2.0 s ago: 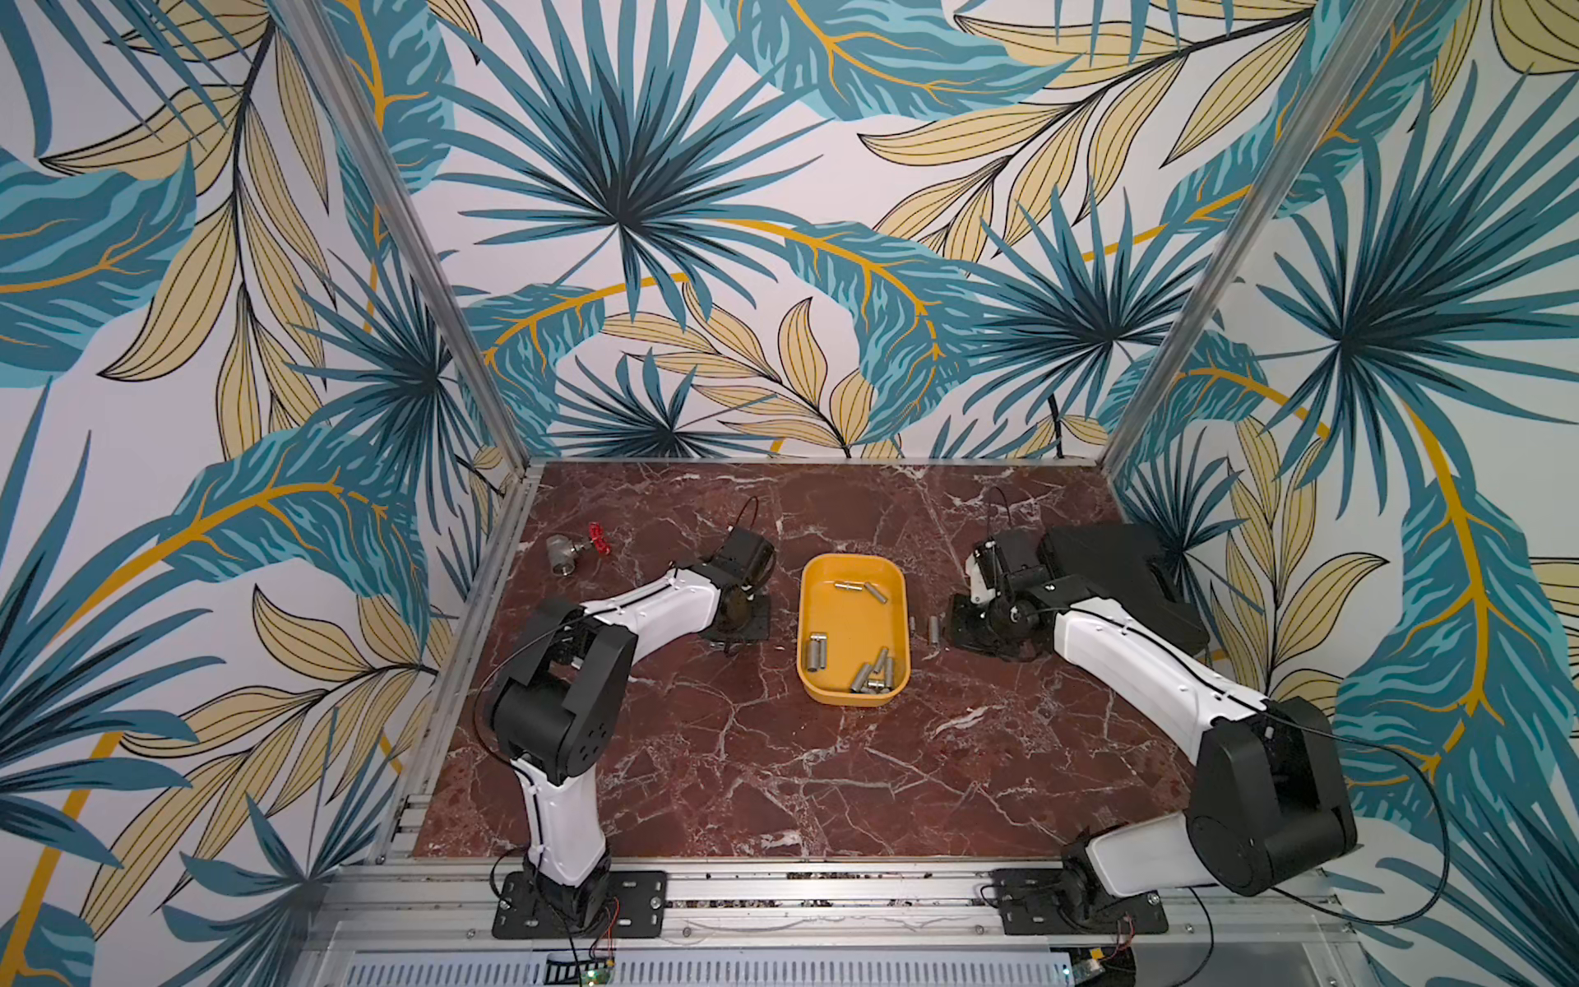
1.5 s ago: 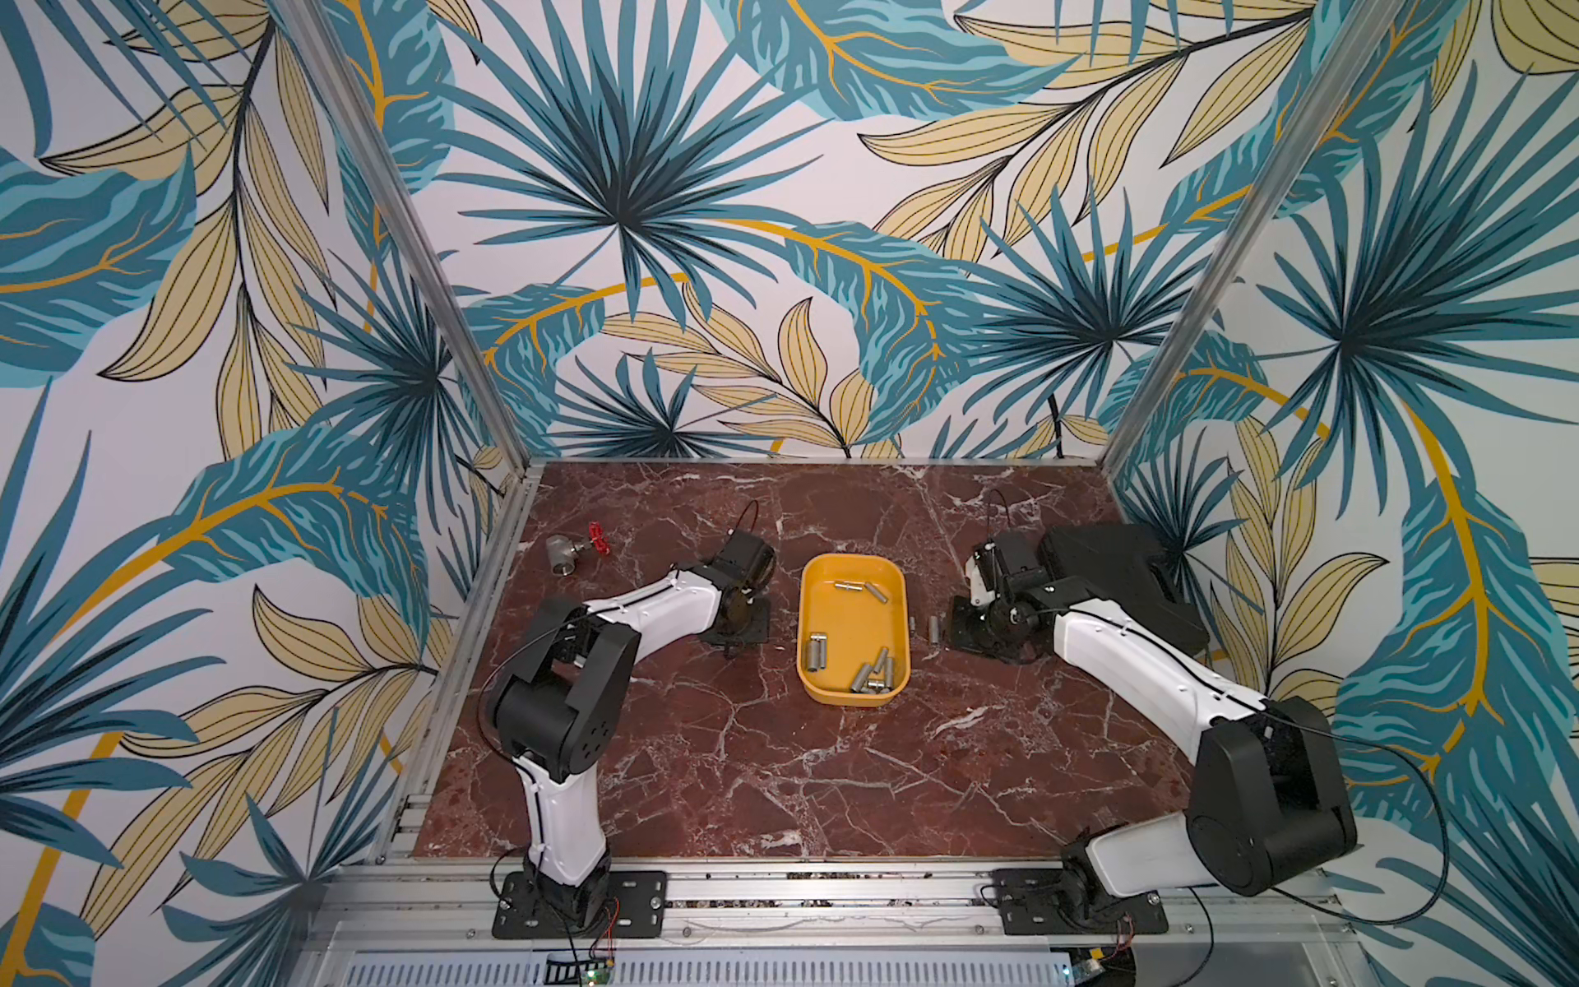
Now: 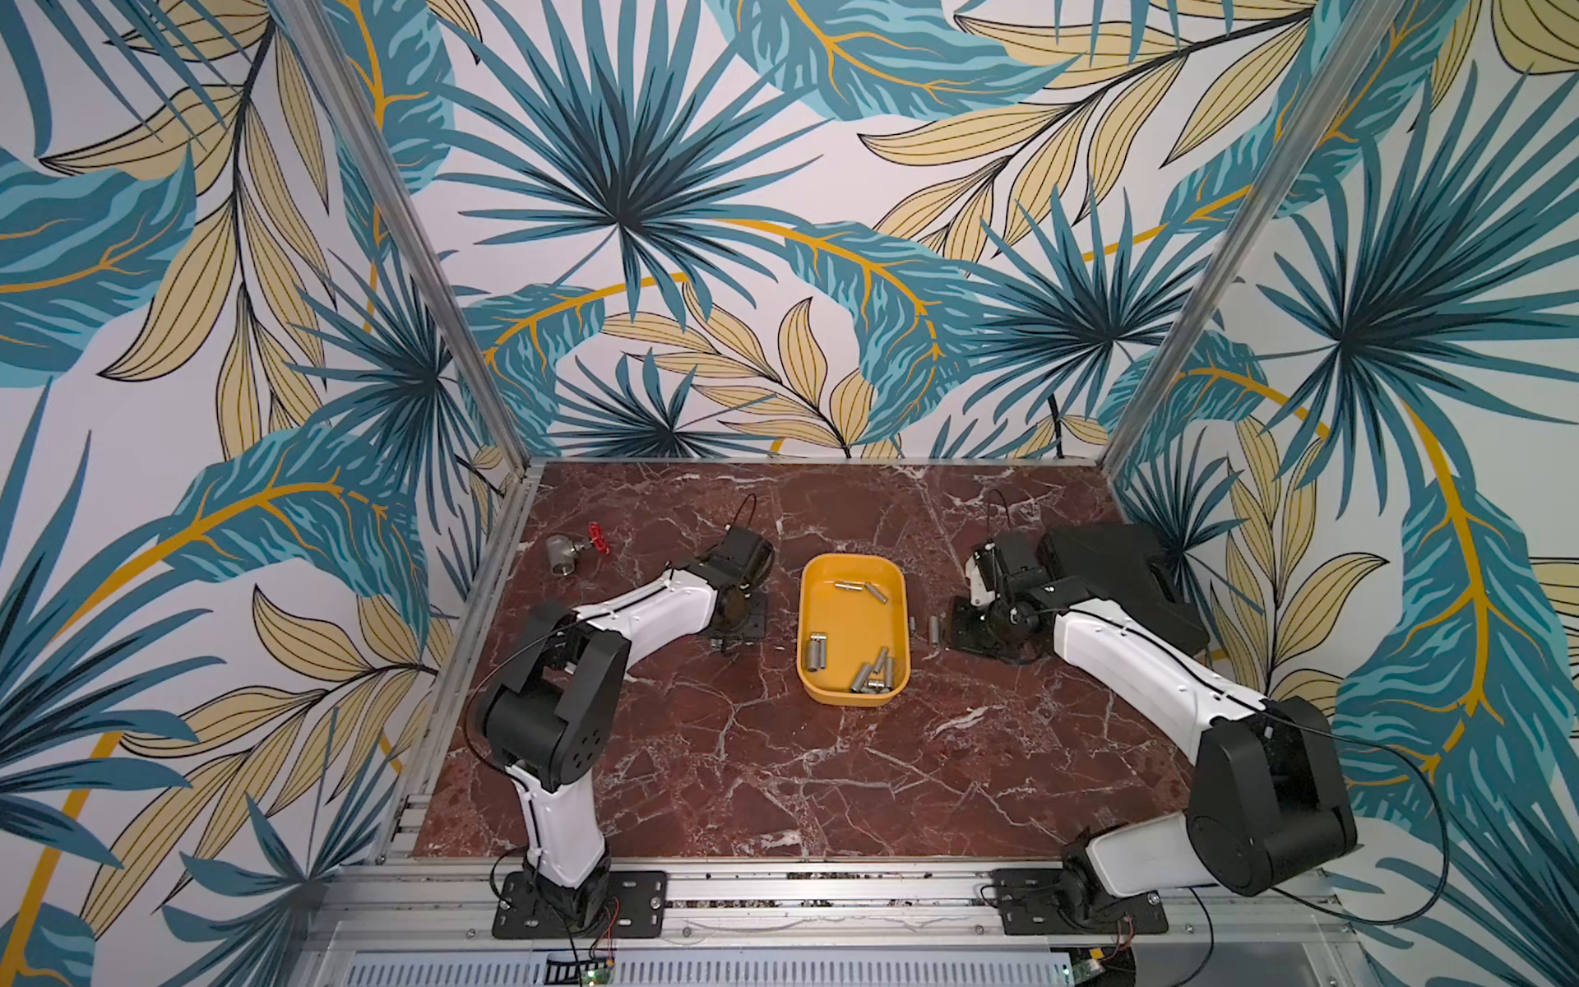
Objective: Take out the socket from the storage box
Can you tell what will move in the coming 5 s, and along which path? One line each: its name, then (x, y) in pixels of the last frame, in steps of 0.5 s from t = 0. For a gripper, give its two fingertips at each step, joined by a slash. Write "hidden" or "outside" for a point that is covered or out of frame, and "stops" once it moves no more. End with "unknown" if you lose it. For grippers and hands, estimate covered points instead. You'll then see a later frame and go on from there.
robot's left gripper: (730, 625)/(752, 626) (722, 598)/(747, 598) (692, 650)/(719, 646) (683, 668)/(710, 662) (734, 636)/(759, 633) (769, 625)/(791, 625) (770, 632)/(780, 633) (722, 592)/(733, 592) (679, 631)/(690, 630) (688, 633)/(698, 632) (689, 635)/(703, 633)
robot's right gripper: (945, 636)/(957, 639) (900, 610)/(916, 610) (838, 619)/(853, 616) (817, 632)/(834, 627) (815, 639)/(831, 634) (822, 637)/(835, 634) (834, 636)/(847, 634) (836, 636)/(848, 634) (830, 637)/(847, 635) stops

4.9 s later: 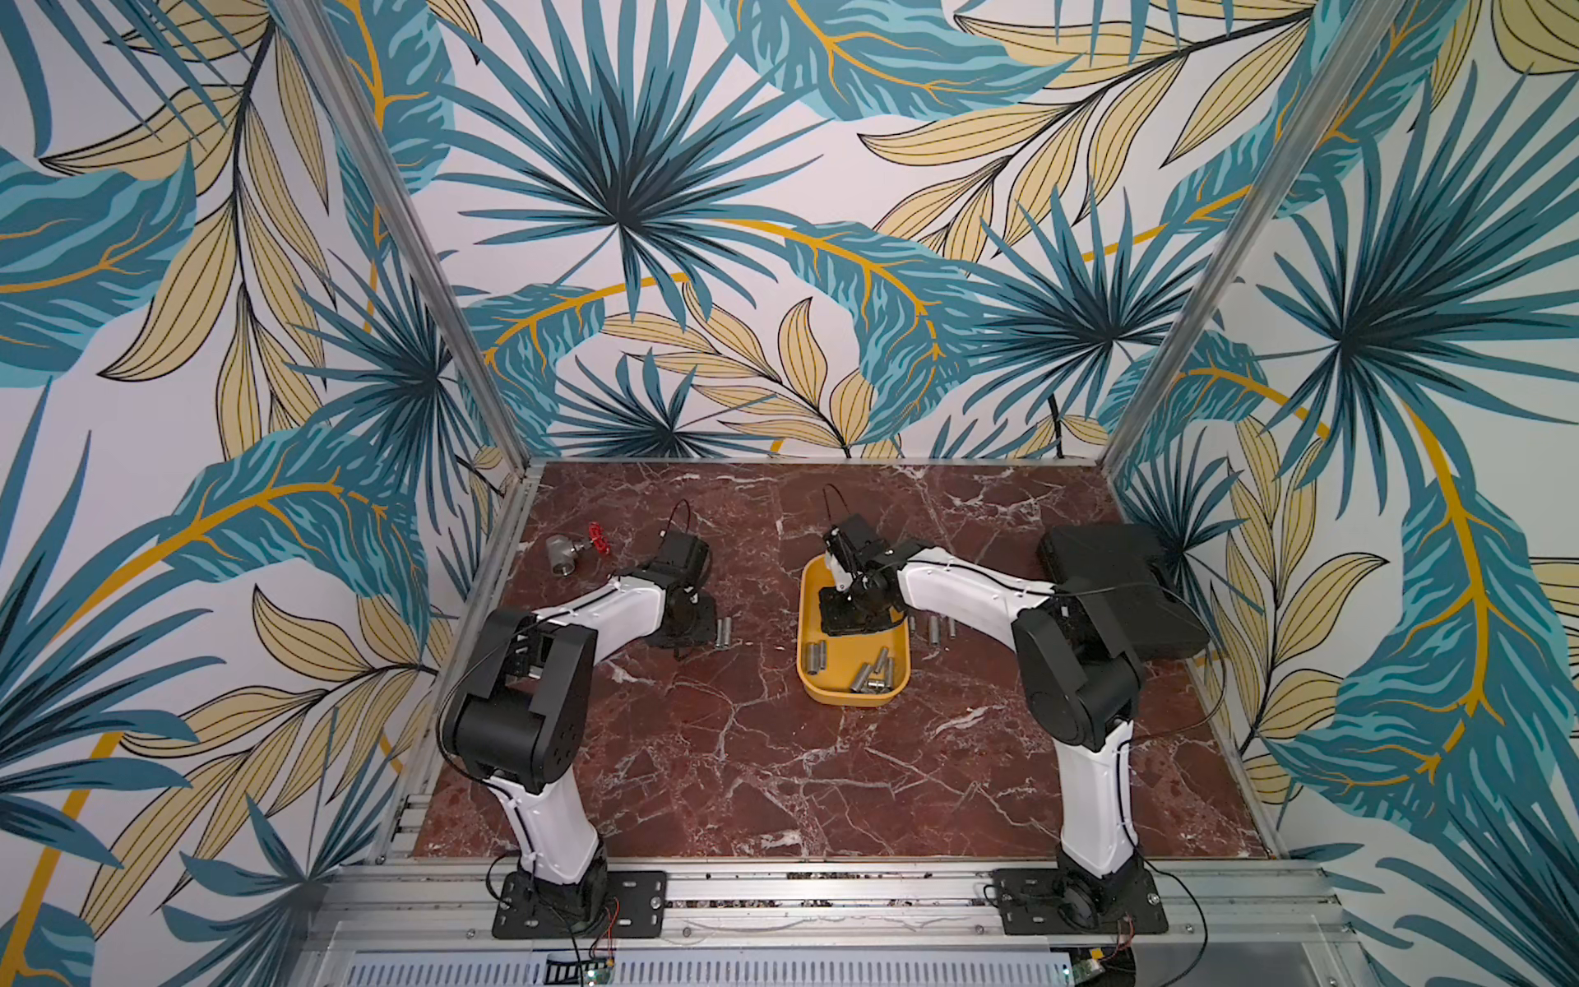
robot's left gripper: (689, 635)/(703, 633) (686, 633)/(706, 631) (679, 617)/(700, 614) (675, 629)/(698, 625) (675, 630)/(698, 626) (691, 630)/(714, 626) (730, 637)/(753, 636) (742, 642)/(767, 641) (773, 610)/(798, 611) (828, 595)/(852, 599) (845, 592)/(867, 600)
robot's right gripper: (823, 628)/(840, 626) (821, 627)/(838, 625) (823, 628)/(839, 625) (823, 632)/(834, 629) (838, 614)/(844, 613) (940, 647)/(947, 648) (952, 663)/(959, 664) (949, 661)/(964, 663) (948, 650)/(964, 653) (951, 636)/(968, 639) (950, 637)/(967, 640)

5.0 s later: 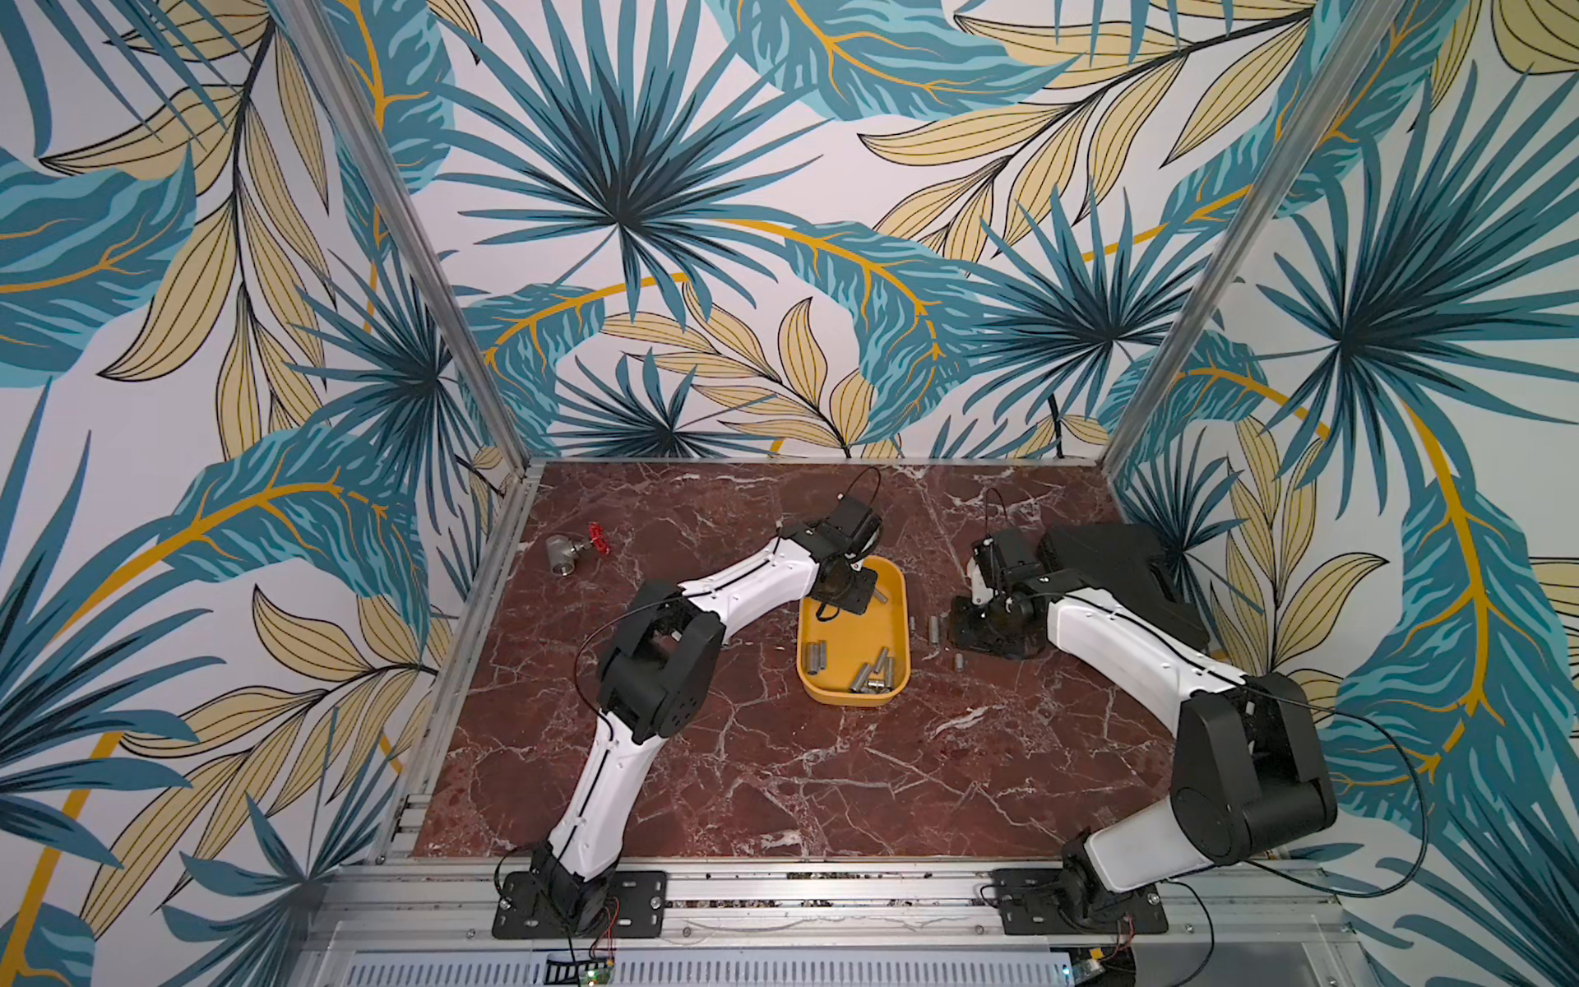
robot's left gripper: (844, 593)/(866, 601) (849, 584)/(869, 597) (853, 578)/(872, 593) (844, 589)/(861, 600) (842, 596)/(854, 603) (842, 598)/(848, 601) (793, 543)/(800, 545) (710, 656)/(718, 656) (696, 691)/(703, 690) (692, 682)/(702, 680) (684, 681)/(704, 678)

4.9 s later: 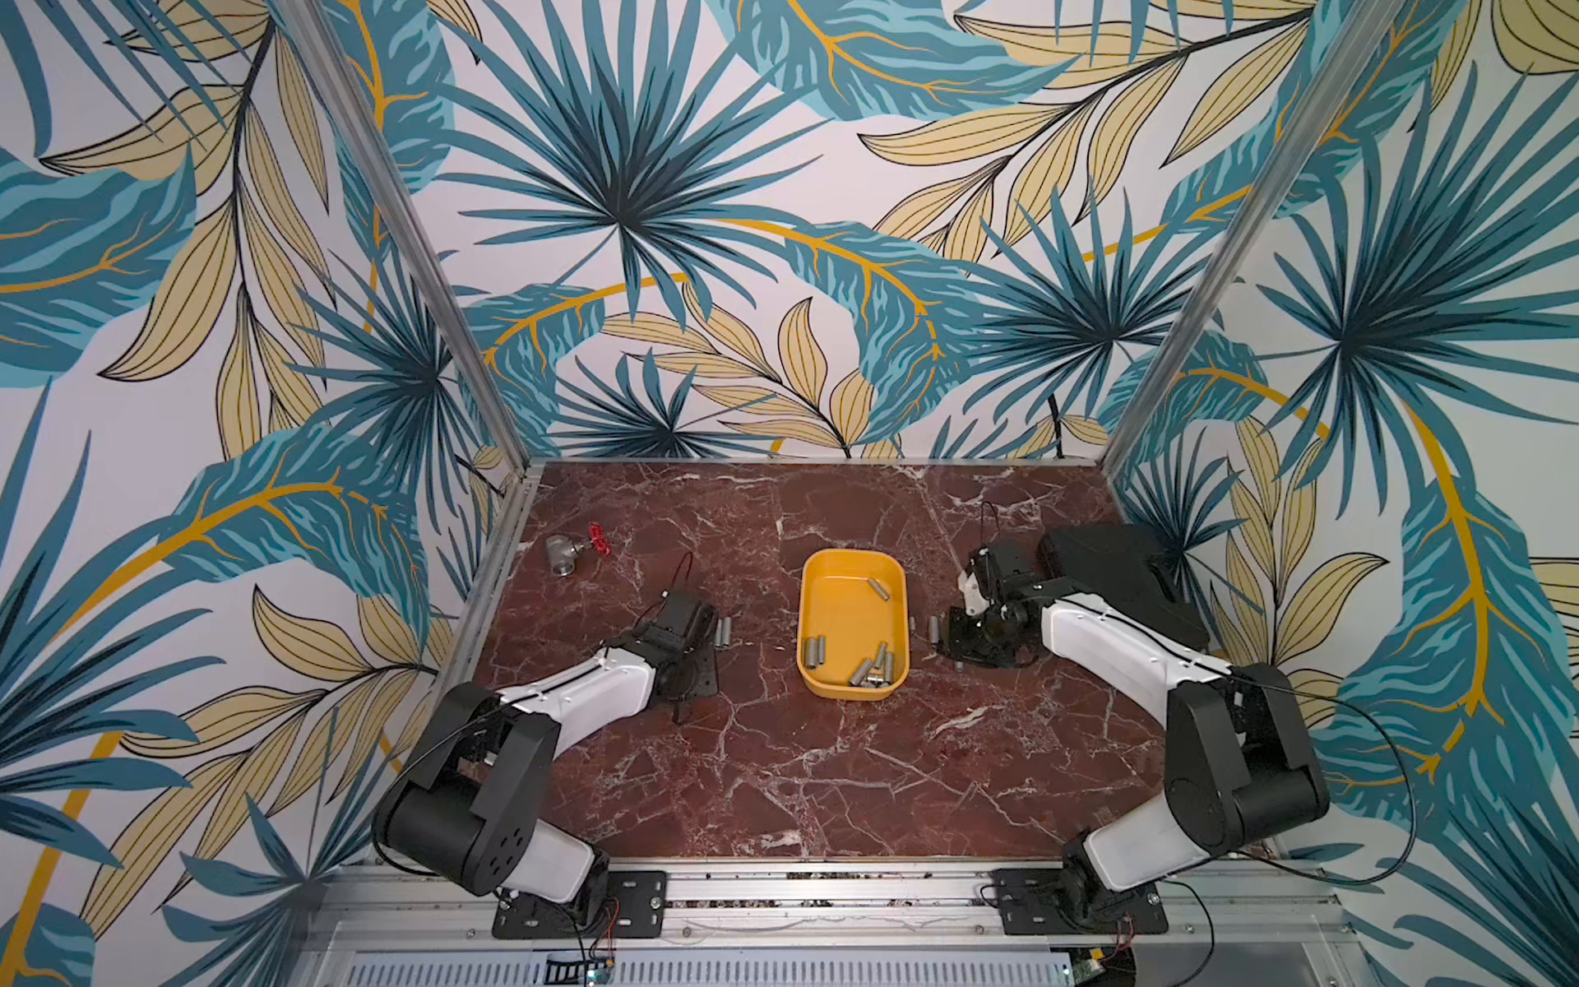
robot's right gripper: (939, 649)/(955, 653) (936, 637)/(952, 641) (870, 610)/(887, 611) (825, 633)/(841, 631) (816, 642)/(832, 639) (823, 645)/(838, 642) (834, 645)/(841, 643) (839, 627)/(845, 626) (904, 595)/(910, 595) (932, 651)/(938, 651) (936, 661)/(942, 662)

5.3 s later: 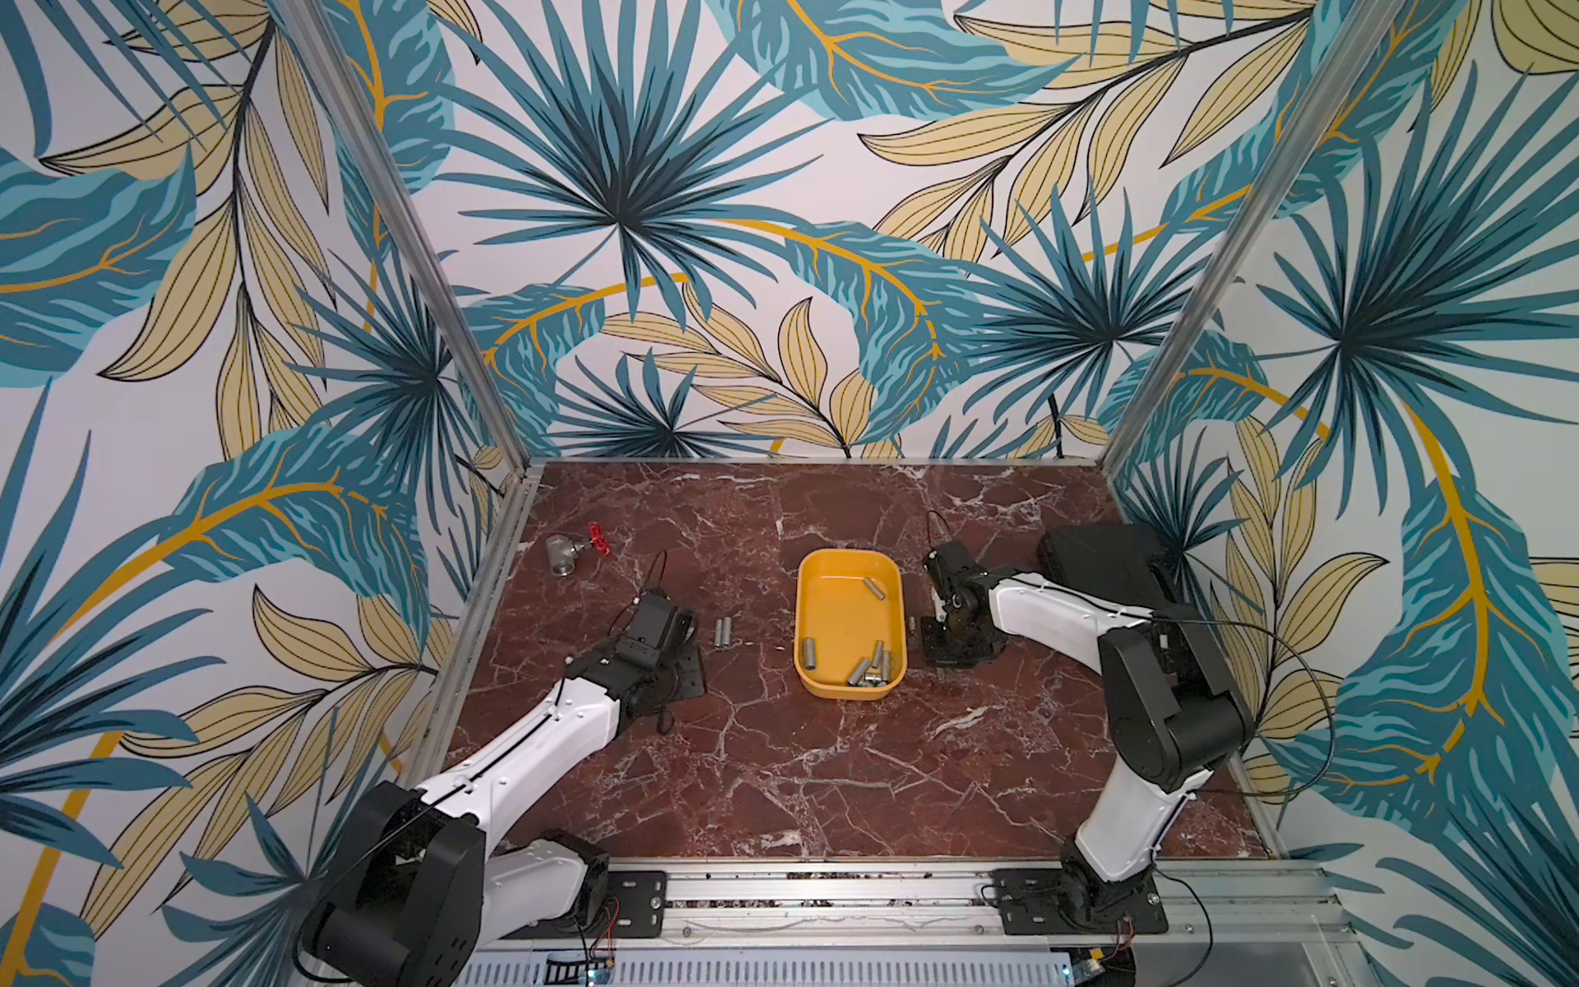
robot's left gripper: (667, 677)/(700, 670) (680, 672)/(713, 665) (770, 594)/(804, 595) (841, 583)/(873, 588) (857, 577)/(888, 581) (855, 585)/(886, 591) (859, 590)/(869, 592) (855, 576)/(862, 577) (749, 615)/(757, 615) (723, 662)/(730, 662) (714, 669)/(722, 668)
robot's right gripper: (934, 661)/(943, 661) (933, 655)/(946, 656) (941, 631)/(954, 632) (962, 627)/(976, 629) (966, 645)/(980, 647) (965, 646)/(979, 649) (964, 649)/(977, 651) stops

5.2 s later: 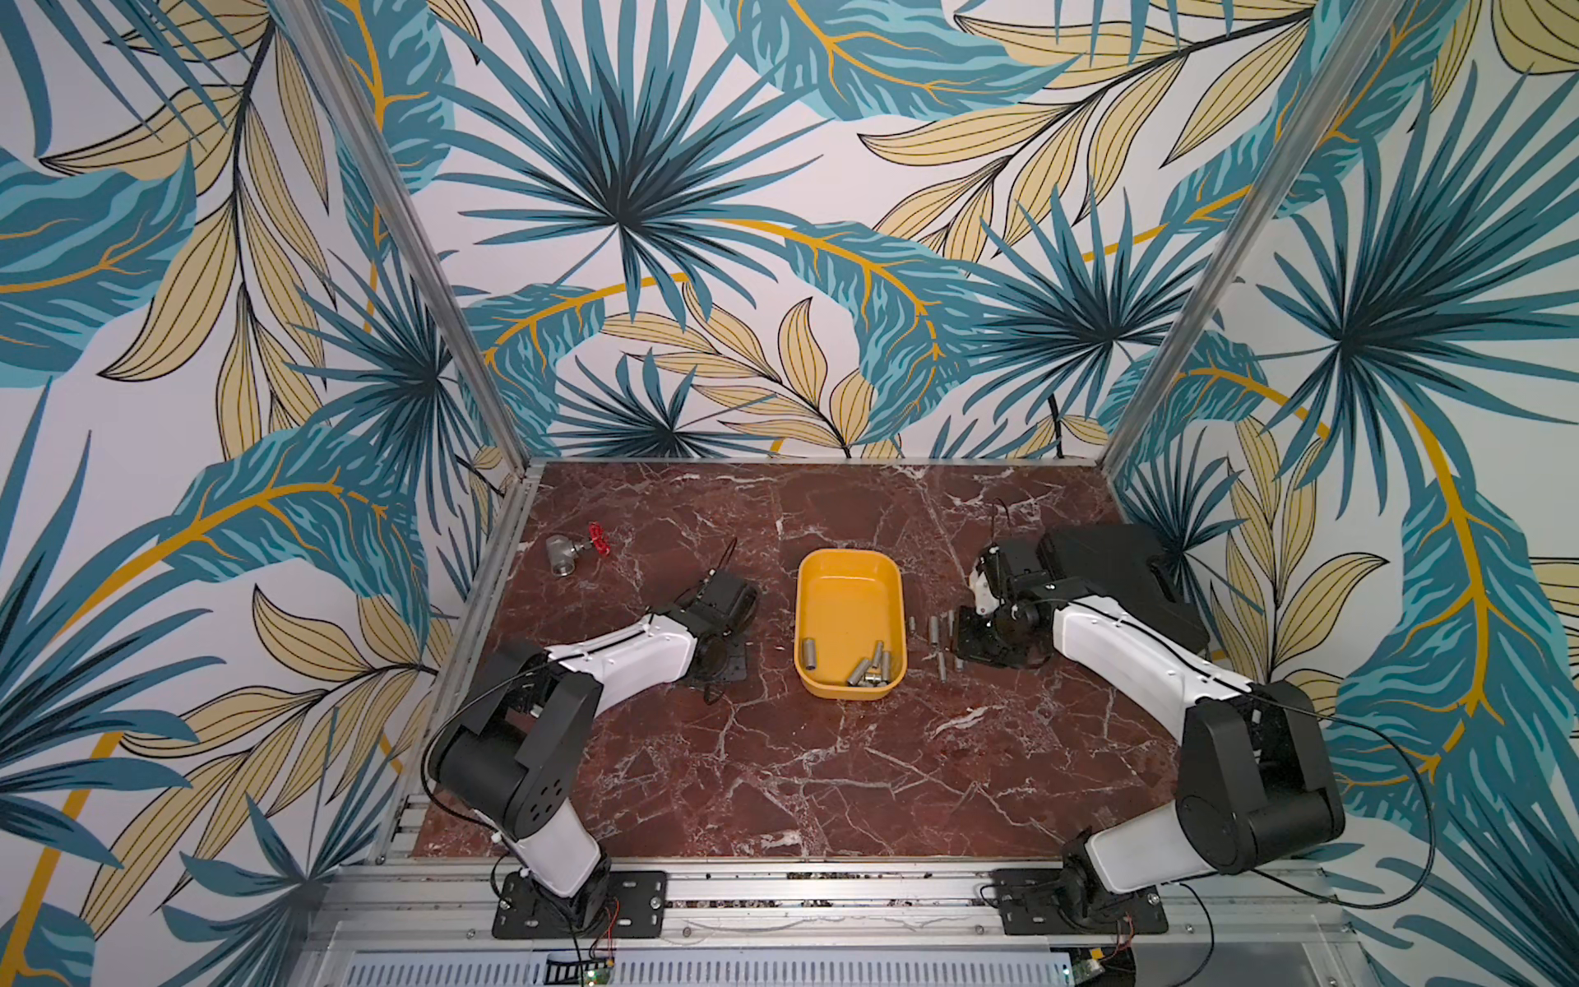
silver metal socket: (809, 651) (809, 651) (809, 651) (809, 651) (815, 651) (822, 651) (826, 651) hidden hidden (928, 669) (928, 669)
robot's left gripper: (714, 669)/(722, 668) (707, 672)/(724, 671) (701, 661)/(723, 660) (686, 651)/(711, 648) (680, 668)/(706, 664) stops
robot's right gripper: (953, 649)/(965, 652) (952, 647)/(965, 650) (895, 598)/(910, 598) (820, 636)/(838, 634) (801, 647)/(820, 644) (811, 649)/(823, 647) (822, 637)/(833, 635) (887, 598)/(898, 598) (925, 660)/(936, 660) stops

